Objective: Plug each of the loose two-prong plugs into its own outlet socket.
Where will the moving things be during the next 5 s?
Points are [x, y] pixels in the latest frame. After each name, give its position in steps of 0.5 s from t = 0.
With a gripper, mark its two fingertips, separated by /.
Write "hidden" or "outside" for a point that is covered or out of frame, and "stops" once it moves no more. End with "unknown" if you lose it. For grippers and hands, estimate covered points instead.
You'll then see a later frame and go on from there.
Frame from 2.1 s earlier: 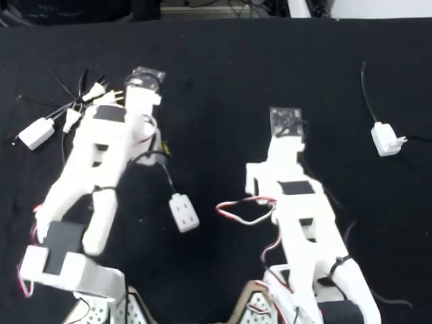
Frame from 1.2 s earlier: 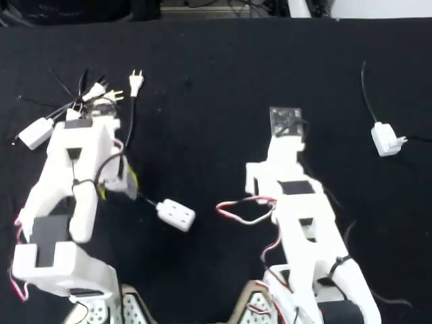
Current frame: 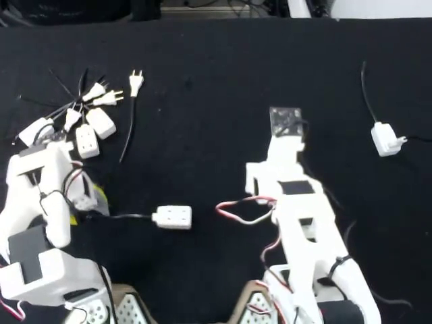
white two-prong plug with black cord: [134, 96] [134, 96] [134, 96] [134, 96] hidden hidden hidden hidden [209, 202] stops
left gripper: [76, 223]/[109, 215] [80, 186]/[109, 177] [104, 152]/[132, 147] [115, 159]/[134, 156] [120, 157]/[126, 155] [126, 153]/[133, 151] [140, 173]/[149, 170] [133, 184]/[148, 180] [126, 195]/[147, 190] [123, 201]/[144, 196] [121, 205]/[142, 200]
right gripper: [269, 192]/[277, 192] [269, 192]/[277, 192] [269, 192]/[277, 192] [269, 192]/[277, 192] [269, 192]/[277, 192] [271, 192]/[278, 192] [269, 192]/[278, 192] [260, 196]/[272, 196] [250, 200]/[266, 200] [231, 200]/[248, 201] [215, 200]/[229, 200]

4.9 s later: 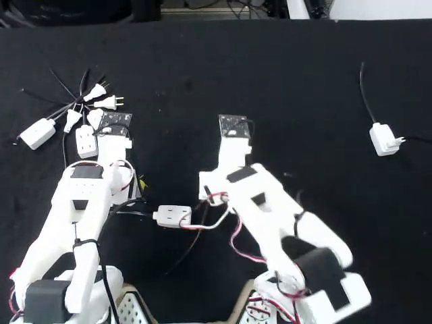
white two-prong plug with black cord: [209, 202] [217, 197] hidden hidden hidden hidden hidden hidden hidden hidden hidden
right gripper: [214, 200]/[232, 201] [231, 183]/[238, 183] [264, 146]/[271, 141] [242, 194]/[246, 187] [234, 205]/[238, 198] [233, 206]/[238, 199] [233, 219]/[237, 212] [231, 223]/[235, 216] [230, 223]/[234, 216] [228, 223]/[233, 217] [221, 226]/[227, 220]

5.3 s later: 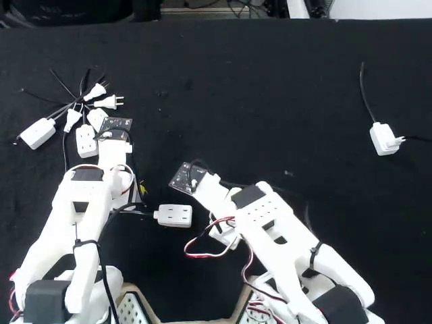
left gripper: [121, 208]/[142, 203] [121, 209]/[142, 205] [121, 210]/[142, 206] [121, 210]/[142, 205] [121, 209]/[142, 204] [118, 201]/[141, 197] [114, 187]/[138, 186] [109, 173]/[136, 174] [121, 174]/[146, 180] [120, 173]/[147, 177] [120, 173]/[147, 174]
right gripper: [217, 229]/[222, 223] [216, 225]/[222, 219] [218, 225]/[224, 219] [219, 224]/[225, 217] [213, 212]/[218, 206] [196, 207]/[202, 200] [173, 205]/[179, 197] [151, 202]/[157, 195] [155, 203]/[161, 196] [156, 202]/[163, 195] [158, 201]/[164, 194]

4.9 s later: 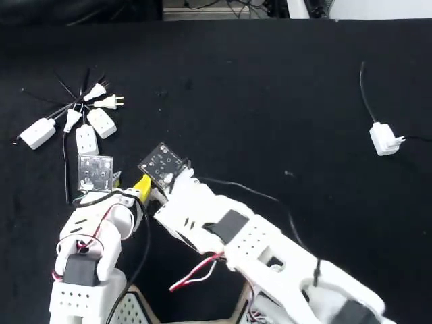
white two-prong plug with black cord: [160, 196] [161, 196] [162, 196] [163, 196] [162, 196] [164, 194] [170, 189] [176, 184] [185, 186] hidden hidden
left gripper: [120, 173]/[147, 175] [120, 172]/[147, 173] [120, 171]/[148, 171] [119, 170]/[148, 170] [120, 170]/[148, 170] [118, 171]/[147, 170] [113, 172]/[141, 170] [107, 173]/[136, 170] [104, 176]/[133, 172] [111, 186]/[136, 181] [117, 202]/[137, 197]
right gripper: [158, 201]/[164, 194] [159, 201]/[165, 193] [160, 201]/[166, 193] [161, 200]/[167, 193] [160, 201]/[166, 193] [162, 199]/[168, 192] [168, 194]/[174, 187] [173, 189]/[180, 182] [182, 191]/[189, 184] [189, 211]/[195, 204] [186, 234]/[191, 227]

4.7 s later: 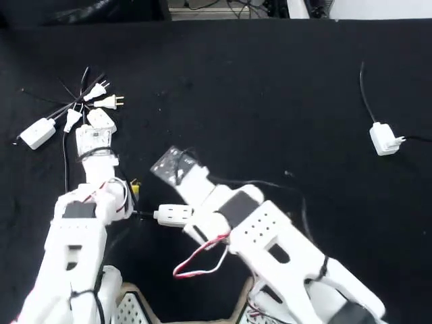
white two-prong plug with black cord: hidden hidden hidden hidden hidden [157, 210] [157, 209] [158, 207] [160, 206] [164, 205] [169, 205]
left gripper: [115, 191]/[138, 186] [118, 209]/[137, 204] [120, 210]/[139, 205] [122, 211]/[141, 206] [122, 211]/[141, 205] [117, 191]/[139, 187] [116, 177]/[141, 175] [119, 175]/[147, 175] [122, 175]/[150, 175] [122, 175]/[151, 177] [118, 176]/[147, 178]
right gripper: [190, 221]/[195, 214] [183, 242]/[188, 236] [184, 228]/[189, 221] [184, 213]/[190, 207] [179, 207]/[185, 200] [164, 211]/[170, 203] [156, 214]/[162, 206] [157, 213]/[163, 205] [159, 211]/[165, 204] [162, 210]/[168, 203] [166, 210]/[172, 203]

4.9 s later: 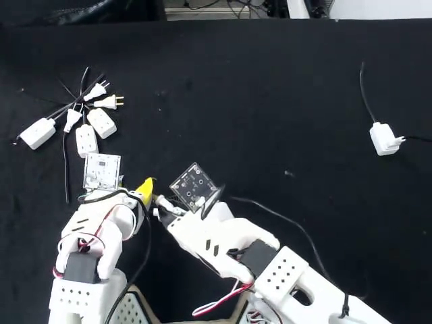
white two-prong plug with black cord: [167, 204] [176, 209] hidden hidden hidden hidden [189, 193] stops
left gripper: [123, 176]/[151, 178] [99, 178]/[128, 176] [110, 192]/[133, 187] [115, 205]/[135, 199] [125, 217]/[141, 213] [127, 222]/[141, 219] [108, 222]/[123, 216] [102, 227]/[116, 221] [103, 229]/[118, 223] stops
right gripper: [165, 209]/[171, 202] [173, 215]/[179, 207] [178, 221]/[184, 214] [183, 221]/[189, 214] [188, 217]/[194, 211] [189, 207]/[195, 201] [186, 198]/[193, 192] stops

